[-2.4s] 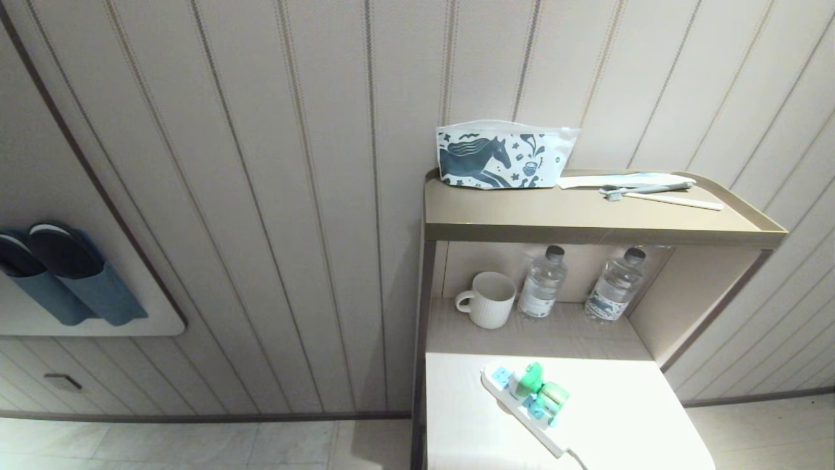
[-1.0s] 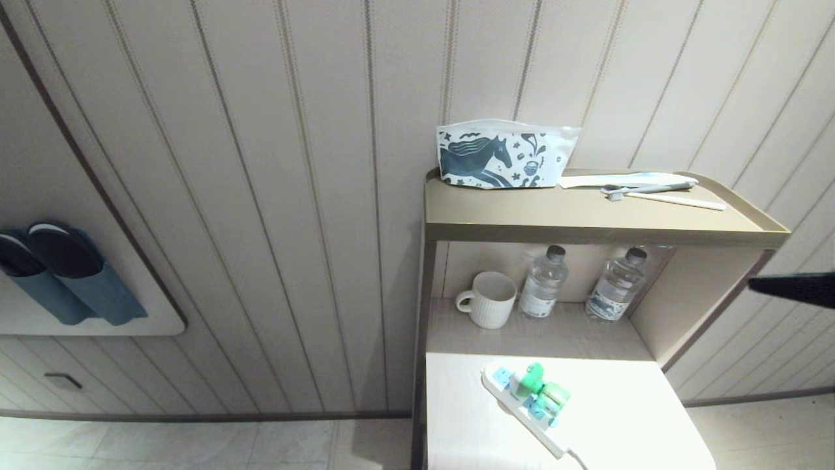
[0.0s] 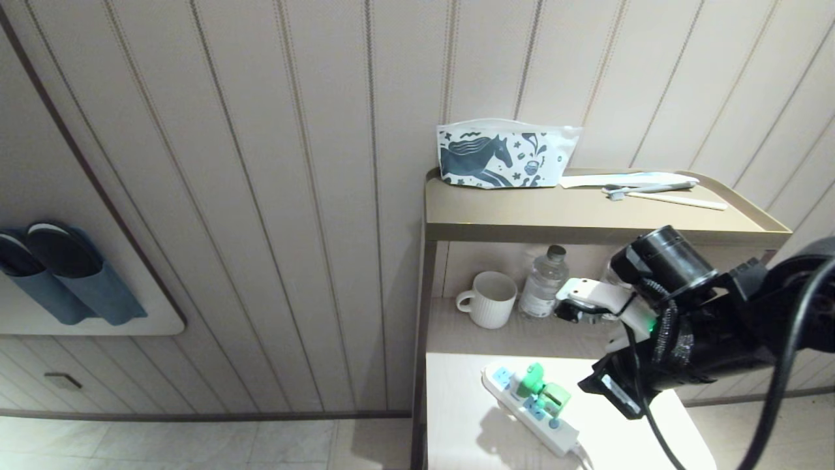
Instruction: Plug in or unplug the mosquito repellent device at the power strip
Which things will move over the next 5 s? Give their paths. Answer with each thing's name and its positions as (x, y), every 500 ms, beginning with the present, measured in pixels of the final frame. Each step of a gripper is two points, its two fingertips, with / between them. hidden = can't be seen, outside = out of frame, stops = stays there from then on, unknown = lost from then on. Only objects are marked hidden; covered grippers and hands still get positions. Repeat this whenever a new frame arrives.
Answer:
green and white mosquito repellent device: (541, 390) (541, 390) (541, 390) (541, 390) (541, 390) (541, 390) (541, 390) (542, 390) (542, 392) (534, 396) (527, 400)
white power strip with blue sockets: (527, 410) (527, 410) (527, 410) (527, 410) (527, 410) (527, 410) (527, 410) (527, 410) (525, 411) (515, 415) (507, 417)
robot's left gripper: outside outside outside outside outside outside outside outside outside outside (70, 469)/(72, 469)
robot's right gripper: (581, 388)/(593, 371) (532, 390)/(557, 355) (521, 394)/(544, 351) (515, 406)/(539, 362) (508, 406)/(532, 361) (518, 415)/(536, 365) (520, 414)/(536, 362) (511, 409)/(528, 359) (515, 401)/(524, 374) (503, 411)/(511, 380) (498, 414)/(505, 381)

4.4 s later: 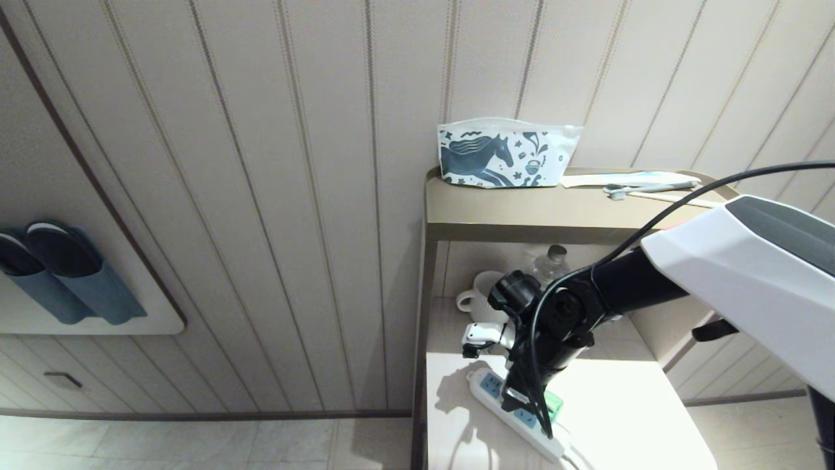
green and white mosquito repellent device: (535, 396) (529, 399) (522, 402) (515, 405) (511, 404) (504, 396) (501, 394) (500, 392) (499, 389) (502, 386) (505, 392)
white power strip with blue sockets: (517, 415) (508, 416) (502, 419) (497, 421) (495, 419) (490, 412) stops
robot's left gripper: outside outside (234, 412)/(235, 412) (355, 376)/(356, 376) (413, 409)/(414, 411) (437, 417)/(438, 418) (456, 407)/(457, 408) (458, 408)/(459, 409) (464, 402)/(465, 403) (469, 398)/(471, 399) (460, 382)/(461, 382)
robot's right gripper: (506, 408)/(514, 378) (499, 414)/(505, 381) (492, 416)/(498, 383) (486, 426)/(491, 391) (483, 420)/(489, 387) (475, 408)/(484, 377) (472, 406)/(481, 376) (468, 403)/(478, 374) (465, 399)/(476, 371) (470, 400)/(481, 373) (472, 408)/(483, 379)

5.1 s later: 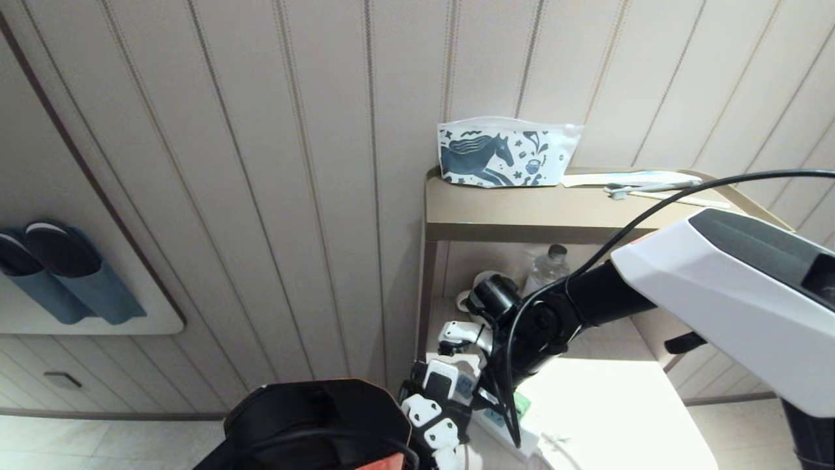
green and white mosquito repellent device: (505, 394) (506, 396) (504, 394) (505, 389) (507, 388) (504, 389) (501, 388) (504, 384) (512, 380) (537, 380) (588, 393)
robot's left gripper: (451, 374)/(452, 375) (452, 376)/(453, 377) (464, 388)/(465, 389) (465, 394)/(466, 395) (465, 396)/(466, 396) (465, 398)/(466, 398) (466, 405)/(467, 405) (464, 406)/(465, 407) (460, 384)/(461, 385) (391, 359)/(392, 359) (262, 327)/(263, 327)
robot's right gripper: (474, 409)/(484, 380) (474, 411)/(484, 382) (471, 409)/(481, 380) (467, 405)/(477, 375) (466, 406)/(476, 375) (466, 405)/(476, 375) (464, 401)/(473, 370) (465, 396)/(474, 366) (477, 393)/(486, 363) (497, 391)/(507, 360) (543, 401)/(555, 366)

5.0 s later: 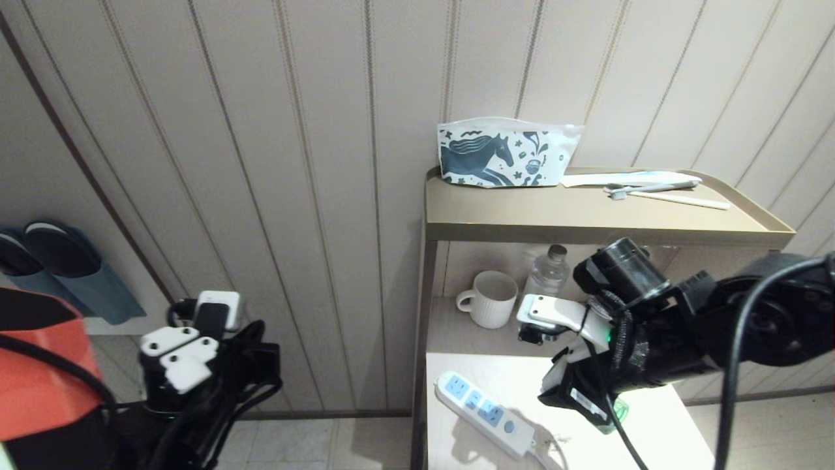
green and white mosquito repellent device: (588, 393) (669, 421) (724, 452) (754, 440) (784, 428) (789, 396) (781, 384) (769, 385) (757, 389) (748, 391) (748, 390)
robot's left gripper: (262, 327)/(263, 327) (98, 299)/(100, 299) outside outside outside stops
robot's right gripper: (543, 401)/(555, 366) (623, 423)/(637, 381) (681, 458)/(700, 409) (705, 453)/(734, 414) (729, 405)/(779, 390) (762, 351)/(822, 355) (748, 333)/(808, 337) (727, 351)/(783, 353) (721, 353)/(776, 355) (707, 354)/(759, 353) (708, 354)/(760, 353)

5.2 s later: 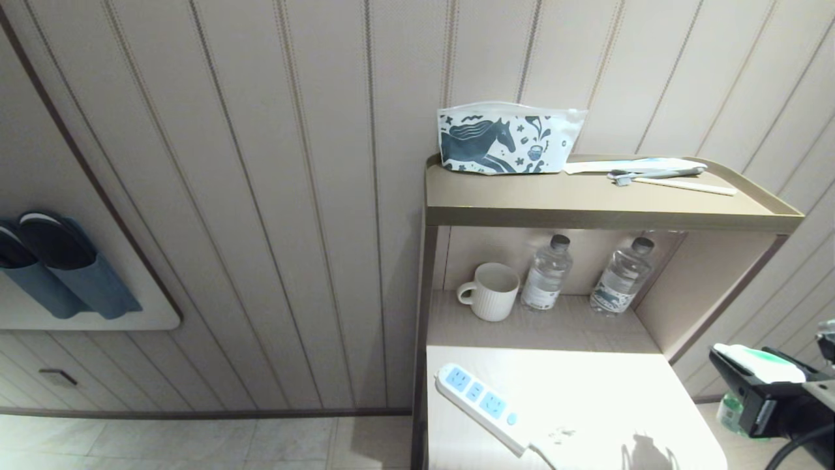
green and white mosquito repellent device: (748, 390) (751, 388) (758, 373) (766, 357) (768, 334) (747, 300) (714, 287) (712, 284) stops
white power strip with blue sockets: (485, 410) (490, 395) (497, 376) (504, 356) (509, 342) stops
robot's right gripper: (709, 354)/(761, 353) (711, 353)/(764, 352) (712, 353)/(765, 351) (716, 349)/(769, 348) (740, 298)/(799, 297) (713, 266)/(766, 268) (689, 254)/(736, 258) (679, 257)/(729, 261) (668, 257)/(739, 263) (689, 236)/(782, 242) (773, 226)/outside

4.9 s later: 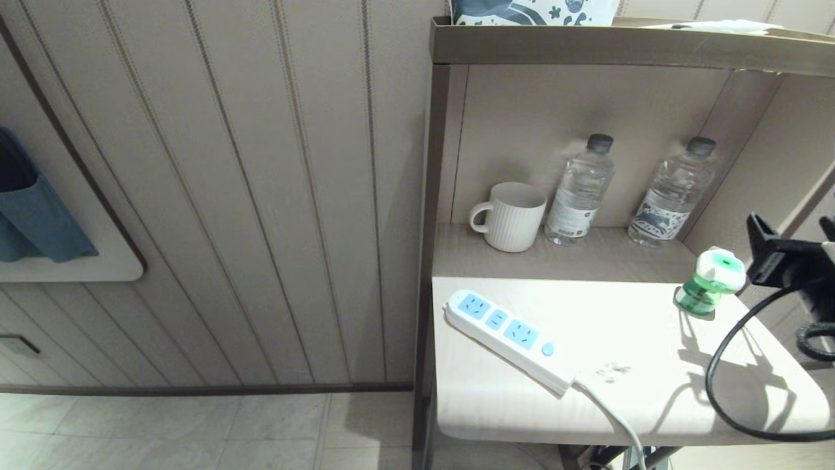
robot's right gripper: (748, 219)/(825, 224) outside (833, 448)/outside outside outside outside outside outside outside outside outside

